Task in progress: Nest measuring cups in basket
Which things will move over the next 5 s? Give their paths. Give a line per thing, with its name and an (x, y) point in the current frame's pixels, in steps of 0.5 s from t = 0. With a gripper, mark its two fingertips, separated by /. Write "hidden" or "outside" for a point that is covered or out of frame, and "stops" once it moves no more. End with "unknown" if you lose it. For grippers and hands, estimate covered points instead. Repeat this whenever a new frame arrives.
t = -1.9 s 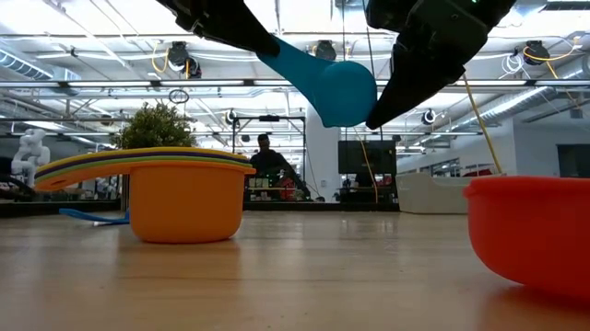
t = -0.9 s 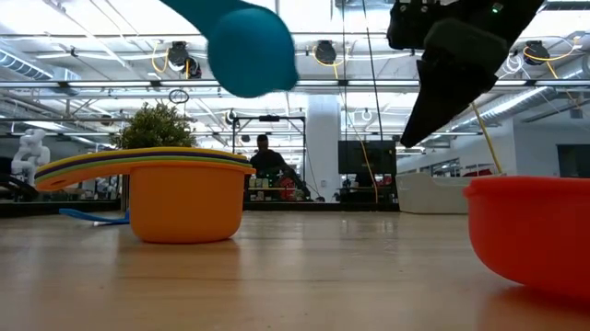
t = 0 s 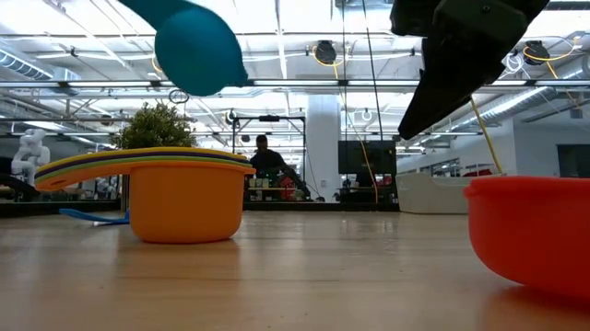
teal measuring cup: (188, 42) (175, 47) hidden hidden (168, 27) (167, 27) (166, 26) (173, 27) (174, 31) (169, 55) (179, 98)
robot's left gripper: outside outside outside outside outside outside outside outside outside (100, 15)/(99, 17) (119, 44)/(117, 48)
robot's right gripper: (403, 130)/(405, 135) (403, 130)/(405, 134) (400, 129)/(402, 133) (396, 131)/(399, 132) (399, 151)/(401, 148) (396, 148)/(398, 146) stops

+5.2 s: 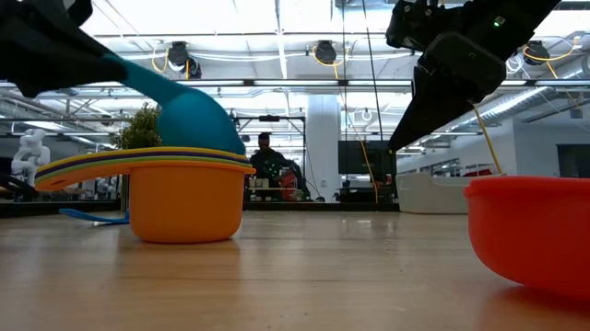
teal measuring cup: (184, 119) (182, 119) (181, 120) (169, 152) (164, 165) stops
robot's left gripper: (126, 69)/(123, 72) (125, 68)/(121, 71) (132, 65)/(113, 76) (121, 64)/(87, 53) (118, 58)/(88, 37) (131, 26)/outside (143, 52)/(120, 20) (132, 99)/(110, 74) (130, 164)/(110, 159) (113, 175)/(84, 169) (107, 174)/(90, 171)
robot's right gripper: (392, 145)/(394, 144) (392, 145)/(394, 144) (392, 145)/(394, 144) (392, 145)/(394, 144) (392, 145)/(394, 144) (392, 146)/(394, 144) (401, 149)/(400, 150) (412, 150)/(410, 157) (427, 151)/(422, 162) stops

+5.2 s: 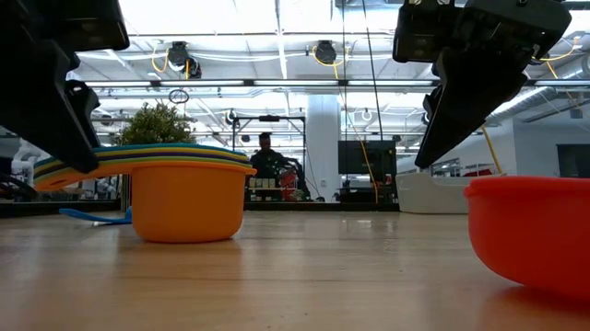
red measuring cup: (546, 234) (546, 234) (546, 234) (546, 234) (546, 234) (546, 234) (546, 234) (546, 234) (550, 232) (537, 214) (453, 146)
robot's left gripper: (106, 175)/(91, 170) (104, 185)/(85, 180) (91, 184)/(54, 177) (95, 127)/(52, 104) (136, 92)/(112, 71) (175, 44)/(159, 3) (191, 51)/(177, 14) (204, 61)/(197, 23) (193, 58)/(177, 8) (193, 60)/(176, 12) (193, 61)/(174, 21)
robot's right gripper: (427, 151)/(422, 162) (427, 151)/(422, 162) (410, 120)/(406, 141) outside outside outside outside outside outside outside/(543, 221) (531, 229)/(528, 228)

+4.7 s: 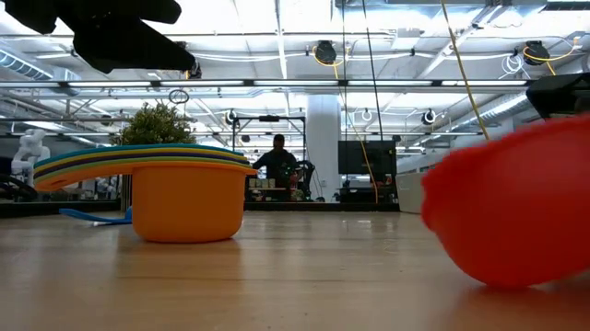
red measuring cup: (527, 202) (403, 108) (400, 24) hidden hidden hidden hidden hidden (324, 9) (302, 68) (296, 112)
robot's left gripper: (192, 62)/(174, 18) (195, 60)/(173, 28) (203, 51)/(190, 39) (264, 43)/(276, 24) outside outside outside outside (322, 21)/(323, 21) (290, 87)/(290, 88) (280, 126)/(280, 127)
robot's right gripper: (588, 245)/(557, 230) (468, 174)/(467, 174) (381, 32)/(381, 32) outside outside outside outside outside (367, 42)/(365, 52) (349, 65)/(352, 59) (334, 62)/(336, 57)

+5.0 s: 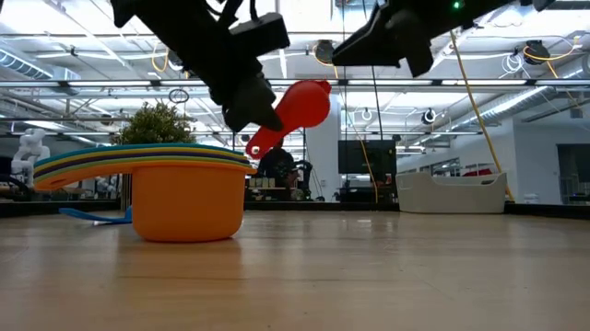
red measuring cup: (296, 112) (295, 114) (294, 116) (293, 118) (292, 120) (296, 121) (307, 119) (334, 106) (359, 88) (357, 76) (350, 51)
robot's left gripper: (280, 126)/(280, 127) (280, 129)/(281, 130) (280, 129)/(281, 130) (280, 129)/(280, 130) (280, 129)/(280, 129) (280, 129)/(280, 130) (280, 116)/(292, 125) (276, 118)/(289, 129) (256, 107)/(269, 114) (233, 99)/(247, 99) (247, 70)/(262, 65)
robot's right gripper: (334, 62)/(336, 57) (323, 89)/(325, 81) (324, 92)/(326, 87) (324, 97)/(324, 95) (324, 100)/(324, 96) (325, 99)/(325, 99) (341, 97)/(341, 97) (366, 85)/(366, 85) (393, 69)/(393, 69) (396, 54)/(396, 54) (391, 36)/(391, 36)

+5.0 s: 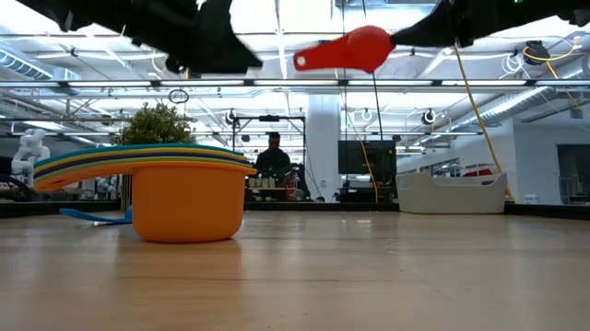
red measuring cup: (350, 51) (347, 24) (344, 2) (342, 0) (337, 0) (336, 0) (335, 0) (333, 2) stops
robot's left gripper: (247, 70)/(262, 65) (264, 17)/(276, 8) outside outside outside outside outside outside outside stops
robot's right gripper: (391, 36)/(391, 36) outside outside outside outside outside outside outside outside stops

